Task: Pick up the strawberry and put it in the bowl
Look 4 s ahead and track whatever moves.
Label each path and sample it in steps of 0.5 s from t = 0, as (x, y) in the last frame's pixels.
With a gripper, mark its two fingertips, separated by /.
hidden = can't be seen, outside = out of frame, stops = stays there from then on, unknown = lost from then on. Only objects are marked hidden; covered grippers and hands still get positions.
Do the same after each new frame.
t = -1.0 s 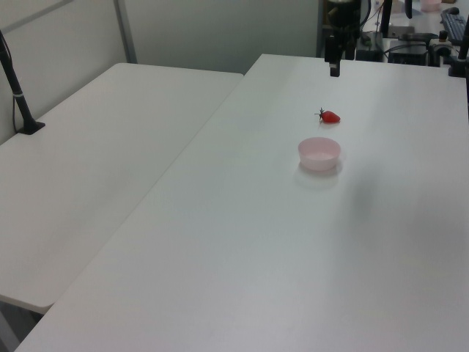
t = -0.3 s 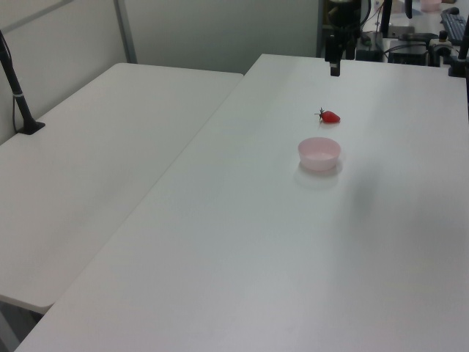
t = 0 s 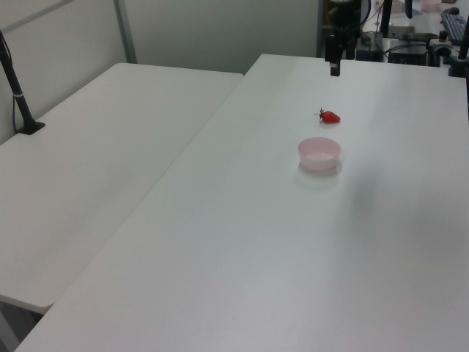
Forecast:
red strawberry: (330, 117) (330, 117) (330, 117) (330, 117) (329, 118) (328, 119) (330, 109) (325, 128) (325, 151)
gripper: (350, 60)/(337, 75) (346, 59)/(334, 74) (349, 63)/(339, 77) (345, 85)/(336, 98) (334, 109)/(327, 120) (328, 119)/(325, 126) (330, 110)/(327, 117) (326, 127)/(322, 134) (326, 138)/(317, 149)

